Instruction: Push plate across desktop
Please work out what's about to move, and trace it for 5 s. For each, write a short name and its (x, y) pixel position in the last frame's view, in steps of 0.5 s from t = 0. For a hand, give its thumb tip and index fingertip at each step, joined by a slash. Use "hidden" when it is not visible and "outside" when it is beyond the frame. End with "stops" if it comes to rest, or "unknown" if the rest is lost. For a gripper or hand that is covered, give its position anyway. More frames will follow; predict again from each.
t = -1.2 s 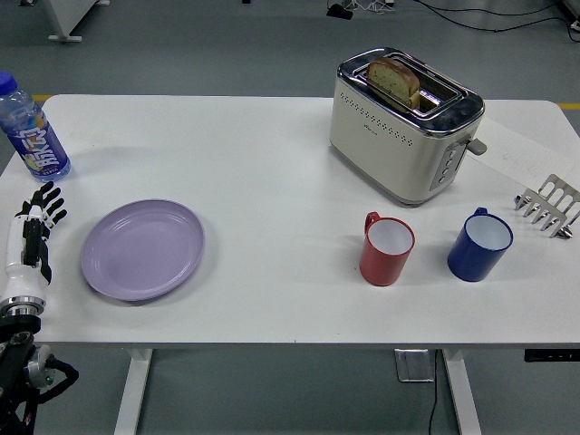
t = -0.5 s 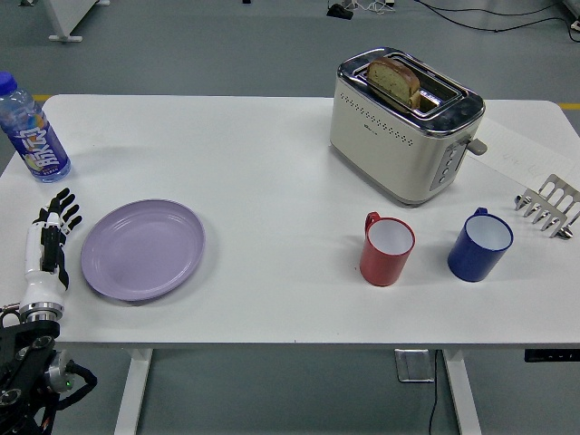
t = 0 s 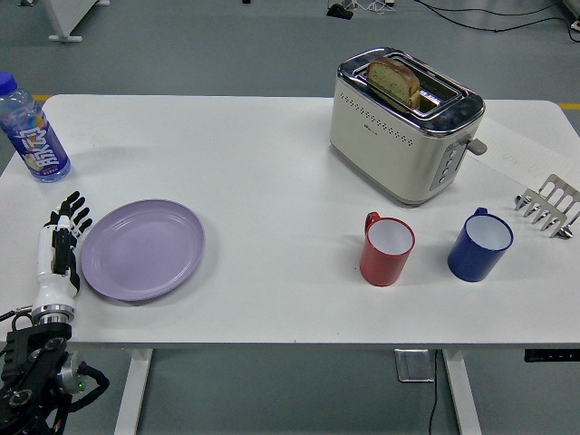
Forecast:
purple plate: (142, 250) (146, 249) (152, 247) (164, 245) (181, 244) (199, 247) (216, 251) (233, 255) (247, 260) (259, 265) (270, 270)
black and white robot hand: (66, 202)/(78, 192) (73, 198)/(85, 188) (82, 197)/(94, 187) (96, 198)/(108, 188) (116, 200)/(128, 189) (137, 202)/(149, 191) (157, 205)/(169, 195) (177, 205)/(189, 195) (192, 206)/(205, 196) (205, 207)/(219, 198) (218, 210)/(232, 201)

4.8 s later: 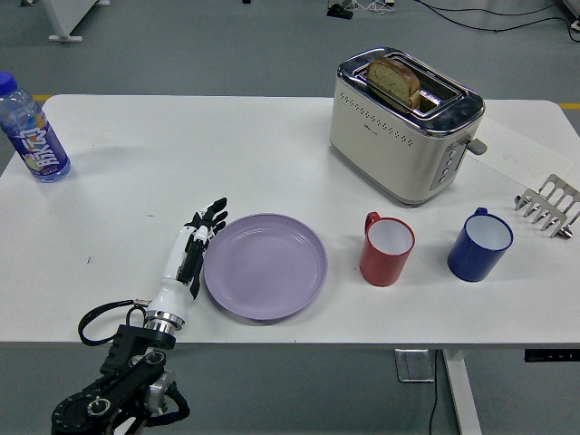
purple plate: (266, 267) (278, 274) (285, 278) stops
black and white robot hand: (212, 208)/(226, 198) (226, 213)/(241, 205) (235, 216)/(250, 208) (168, 176)/(182, 167) (45, 143)/(71, 135) (14, 141)/(44, 136) (1, 146)/(18, 142) (0, 147)/(13, 144) (0, 152)/(17, 149) (0, 155)/(21, 151) (0, 157)/(27, 152)

